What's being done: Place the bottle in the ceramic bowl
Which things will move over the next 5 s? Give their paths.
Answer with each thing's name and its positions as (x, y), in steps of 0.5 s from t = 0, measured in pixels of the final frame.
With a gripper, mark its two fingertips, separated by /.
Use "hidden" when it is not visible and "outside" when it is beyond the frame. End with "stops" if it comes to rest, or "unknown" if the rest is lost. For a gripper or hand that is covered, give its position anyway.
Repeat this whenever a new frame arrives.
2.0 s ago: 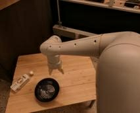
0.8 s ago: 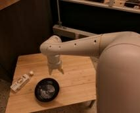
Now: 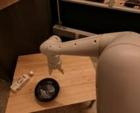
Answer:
robot's right gripper: (49, 74)/(62, 73) (49, 74)/(62, 73) (49, 74)/(62, 73) (49, 73)/(63, 72) (49, 73)/(62, 73) (50, 73)/(64, 73) (50, 73)/(64, 73) (50, 73)/(63, 69) (54, 68)/(63, 61) (52, 67)/(59, 58) (48, 67)/(48, 56)

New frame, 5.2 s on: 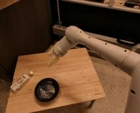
robot's right gripper: (47, 67)/(47, 55) (47, 69)/(46, 57) (47, 70)/(46, 57) (47, 70)/(46, 57) (46, 68)/(45, 56) (41, 65)/(37, 53) (40, 65)/(34, 54) (38, 66)/(32, 56) (36, 68)/(29, 58) (31, 70)/(24, 60) (30, 71)/(23, 62)

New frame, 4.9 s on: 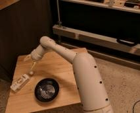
robot's right gripper: (30, 71)/(23, 62) (30, 72)/(23, 63) (30, 73)/(23, 65) (30, 74)/(23, 66) (31, 75)/(23, 68) (31, 76)/(23, 68) (31, 77)/(24, 69) (31, 78)/(23, 71) (31, 78)/(24, 72) (31, 78)/(23, 72) (30, 78)/(24, 73)

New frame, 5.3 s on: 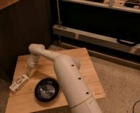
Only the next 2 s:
robot's right gripper: (28, 77)/(25, 75) (27, 76)/(26, 76) (27, 76)/(26, 76) (28, 78)/(24, 75) (32, 79)/(22, 72)

